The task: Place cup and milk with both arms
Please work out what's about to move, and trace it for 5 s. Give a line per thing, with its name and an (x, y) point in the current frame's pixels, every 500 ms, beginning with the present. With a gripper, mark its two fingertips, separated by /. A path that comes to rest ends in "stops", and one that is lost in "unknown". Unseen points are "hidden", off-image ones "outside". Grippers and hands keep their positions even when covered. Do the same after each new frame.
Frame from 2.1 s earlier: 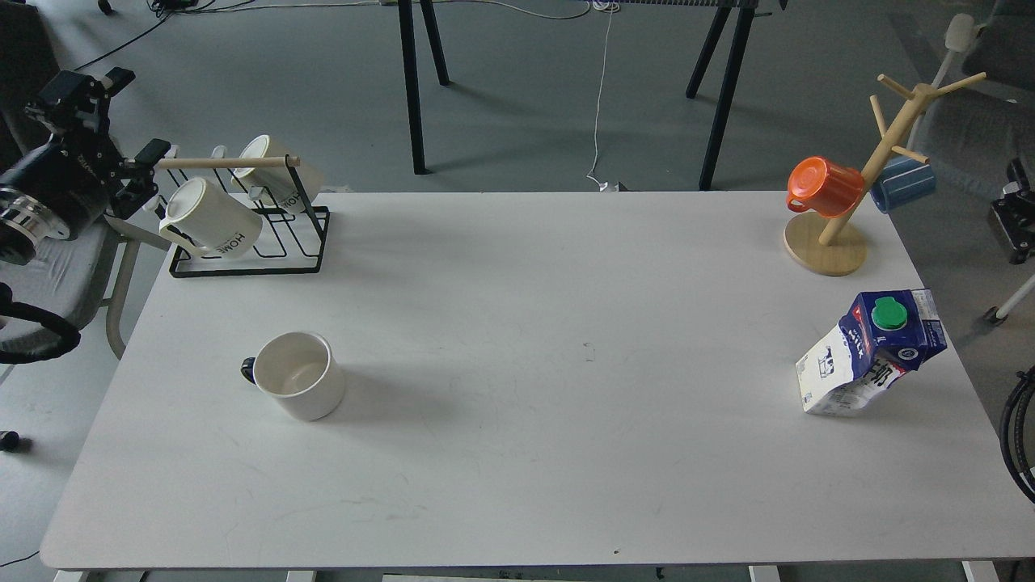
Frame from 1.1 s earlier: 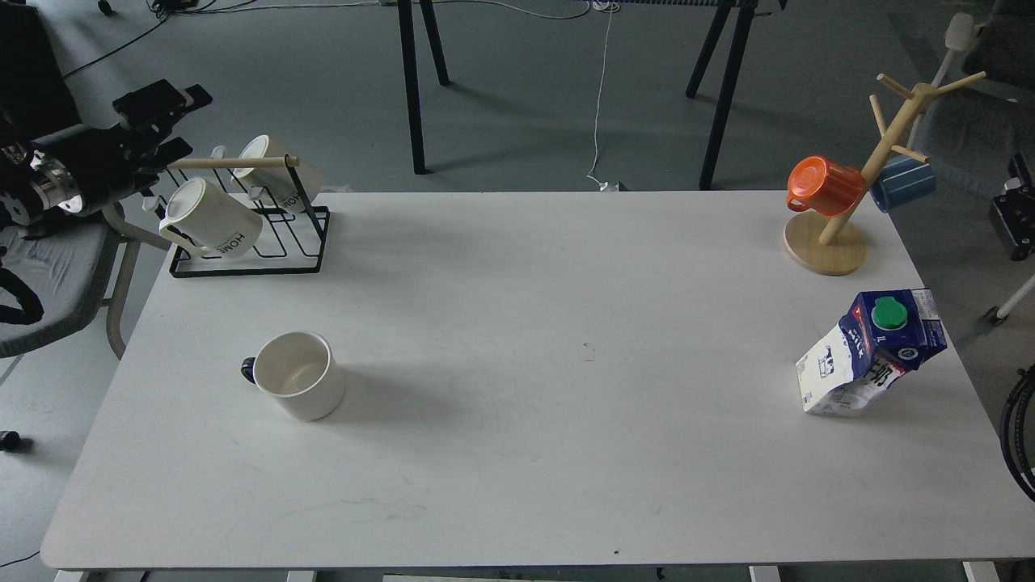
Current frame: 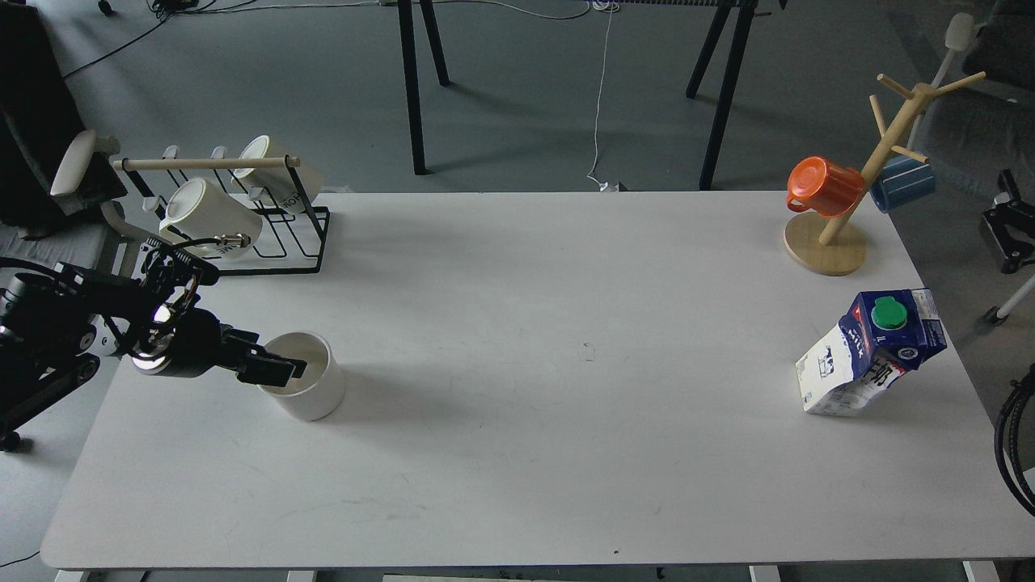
white mug with black handle: (299, 375) (300, 375) (301, 377) (334, 360) (471, 309) (521, 369) (511, 385) stops
robot's left gripper: (297, 367)/(251, 342) (287, 364)/(261, 351) (286, 346)/(285, 345) (314, 317)/(312, 316) (476, 293)/(474, 291) (511, 338)/(507, 334) (505, 357)/(497, 348) (515, 331)/(478, 311) outside/(319, 64) (162, 38)/(211, 104) (168, 43)/(215, 109)
robot's right gripper: outside/(1006, 174) outside/(1006, 179) outside/(1006, 184) outside/(1007, 184) outside/(1012, 186) outside/(1011, 190) outside/(1008, 193) outside/(1021, 167) outside outside/(1017, 481) (938, 444)/(863, 456)

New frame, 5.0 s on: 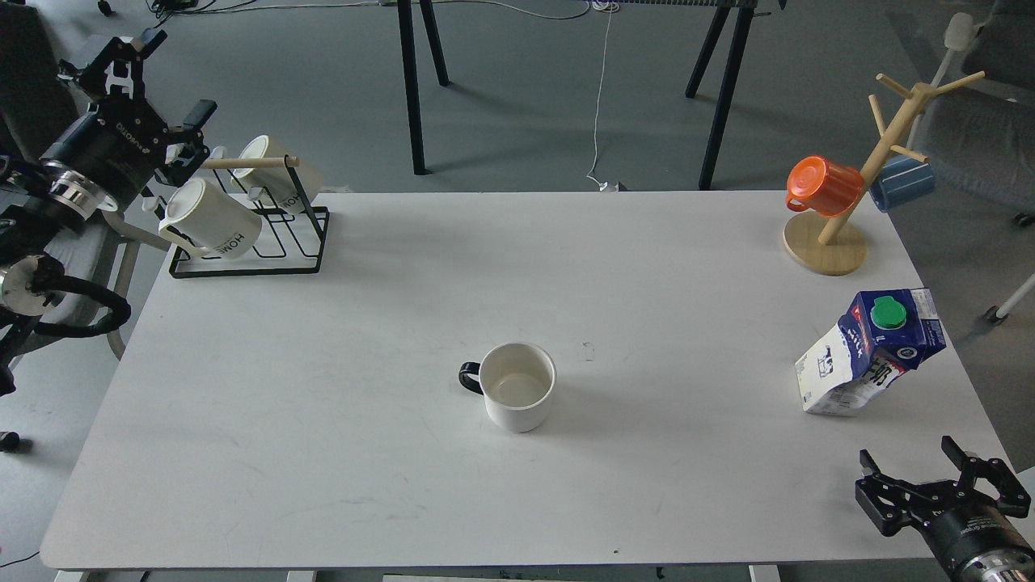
blue and white milk carton: (867, 351) (864, 348) (861, 345) (847, 340) (776, 329) (663, 336) (638, 341) (619, 345) (610, 356) stops
robot's left gripper: (168, 44)/(215, 109) (177, 59)/(222, 123) (178, 69)/(221, 132) (173, 87)/(215, 148) (170, 99)/(212, 160) (169, 103)/(210, 163) (166, 109)/(207, 169) (166, 115)/(207, 175) (164, 118)/(205, 178) stops
robot's right gripper: (937, 443)/(862, 455) (910, 394)/(836, 405) (877, 359)/(806, 371) (840, 348)/(827, 350) (772, 329)/(760, 332) (659, 344)/(649, 349) (638, 347)/(626, 353) (619, 353)/(607, 359) (620, 360)/(589, 377) (641, 358)/(580, 391) (675, 376)/(613, 413)

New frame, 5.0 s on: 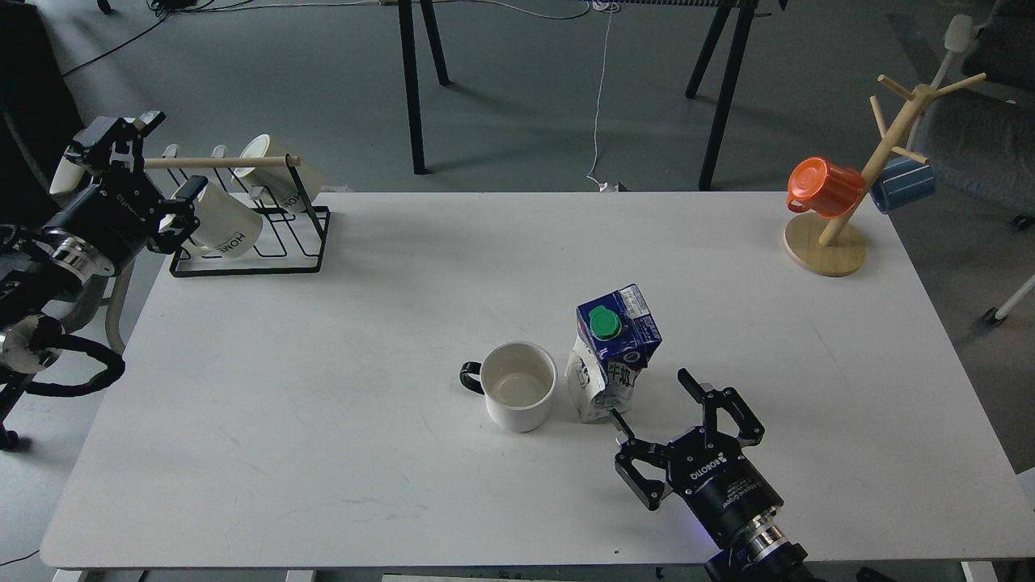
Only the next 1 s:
robot's right gripper: (677, 377)/(615, 414) (882, 452)/(813, 490) outside/(1017, 304)

